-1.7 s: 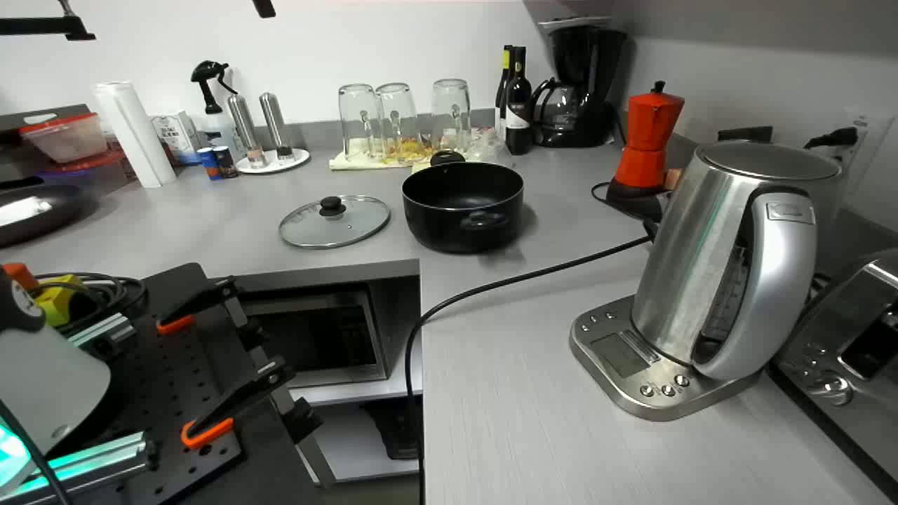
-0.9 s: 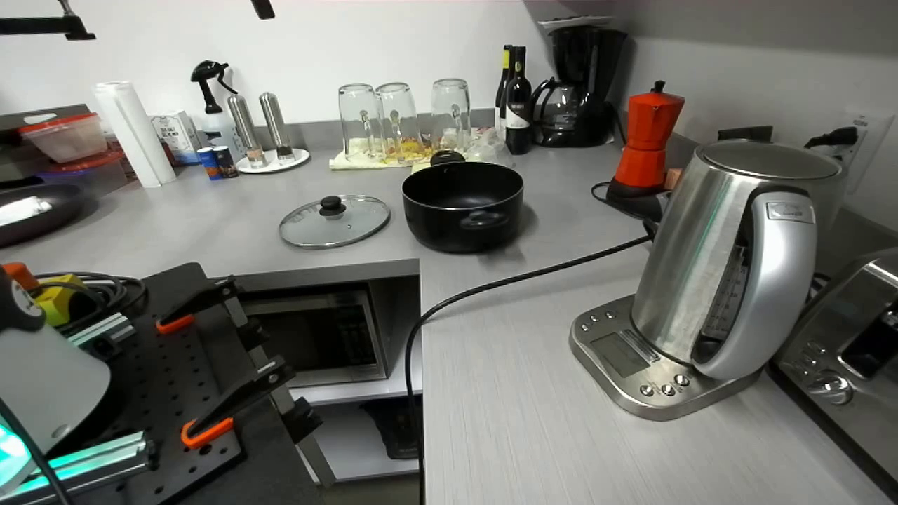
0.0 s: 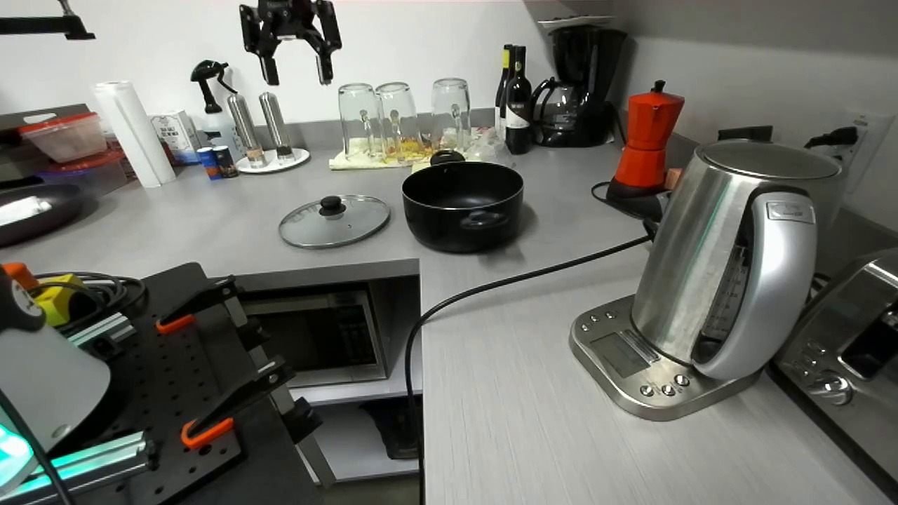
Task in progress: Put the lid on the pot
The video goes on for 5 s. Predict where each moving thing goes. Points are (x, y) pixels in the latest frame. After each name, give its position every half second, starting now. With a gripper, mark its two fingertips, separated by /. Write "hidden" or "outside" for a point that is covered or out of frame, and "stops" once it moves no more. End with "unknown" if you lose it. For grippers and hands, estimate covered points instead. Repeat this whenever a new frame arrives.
glass lid with black knob: (334, 220) (334, 220) (334, 220) (334, 220) (334, 220) (334, 220) (331, 221) (330, 221) (331, 219) (326, 203) (334, 171)
gripper: (326, 85)/(278, 87) (338, 125)/(290, 122) (350, 155)/(305, 155) (352, 177)/(309, 179) (343, 186)/(301, 186) (346, 198)/(306, 199) (346, 205)/(307, 206) (343, 207)/(316, 208) (341, 205)/(320, 205) (336, 190)/(315, 191) (337, 156)/(315, 157)

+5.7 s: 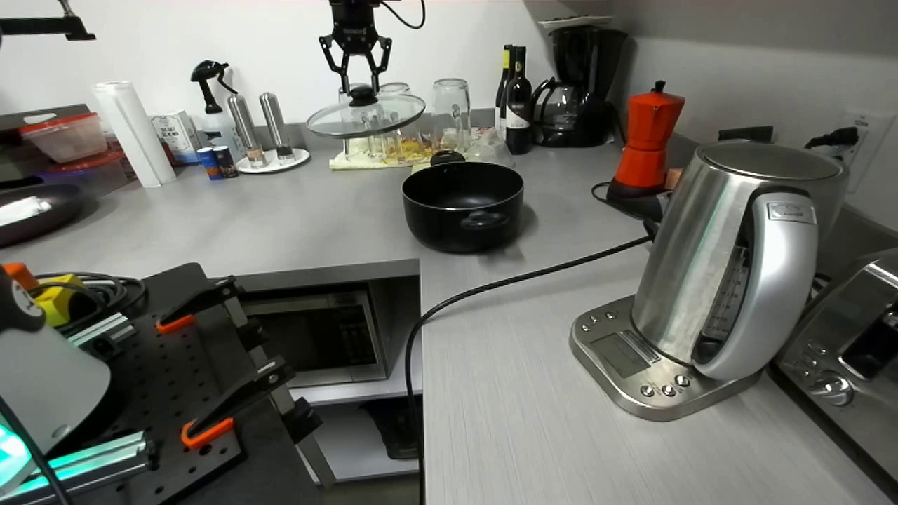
glass lid with black knob: (365, 114) (398, 120) (431, 125) (448, 135) (455, 148) (463, 154) (465, 160) (464, 165) stops
gripper: (375, 96)/(352, 97) (412, 88)/(389, 88) (441, 105)/(418, 104) (458, 118)/(435, 116) (465, 131)/(442, 127) (474, 139)/(452, 134) (476, 143)/(455, 137) (475, 151)/(454, 144) stops

